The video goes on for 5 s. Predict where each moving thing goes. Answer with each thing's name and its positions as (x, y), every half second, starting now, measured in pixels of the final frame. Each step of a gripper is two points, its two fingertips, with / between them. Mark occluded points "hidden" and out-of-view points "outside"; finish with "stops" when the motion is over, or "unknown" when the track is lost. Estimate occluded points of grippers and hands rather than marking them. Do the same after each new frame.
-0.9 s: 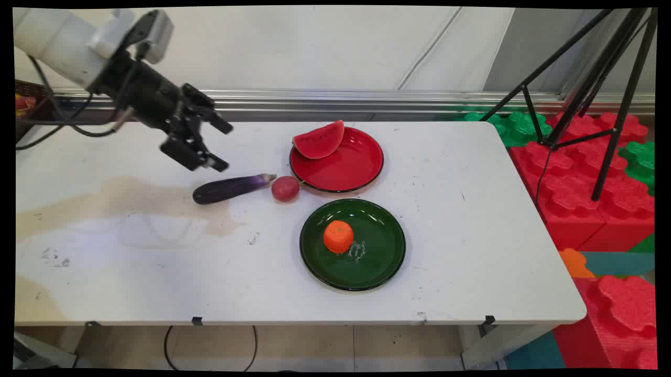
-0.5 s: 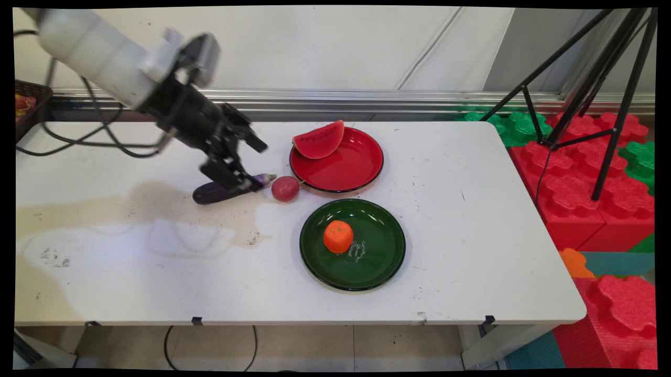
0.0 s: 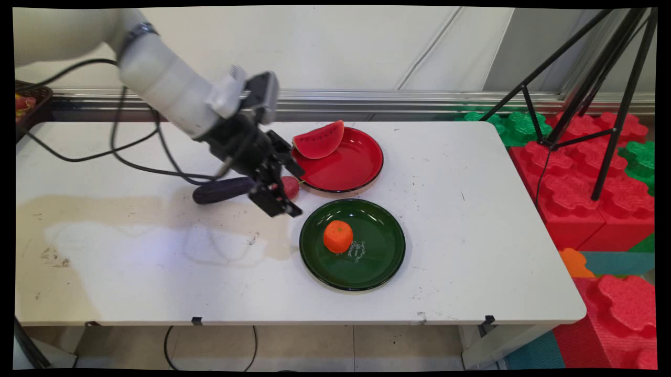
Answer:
orange fruit: (338, 237) (338, 237) (338, 237) (338, 237) (338, 237) (339, 235) (340, 232) (335, 222) (325, 206) (309, 192) (272, 189)
robot gripper: (300, 213)/(302, 173) (316, 226)/(318, 187) (327, 238)/(329, 200) (331, 246)/(333, 208) (334, 250)/(337, 213) (337, 249)/(340, 216) (341, 245)/(341, 217) (336, 235)/(336, 208) (326, 219)/(325, 192) (310, 205)/(309, 178) (272, 202)/(271, 175)

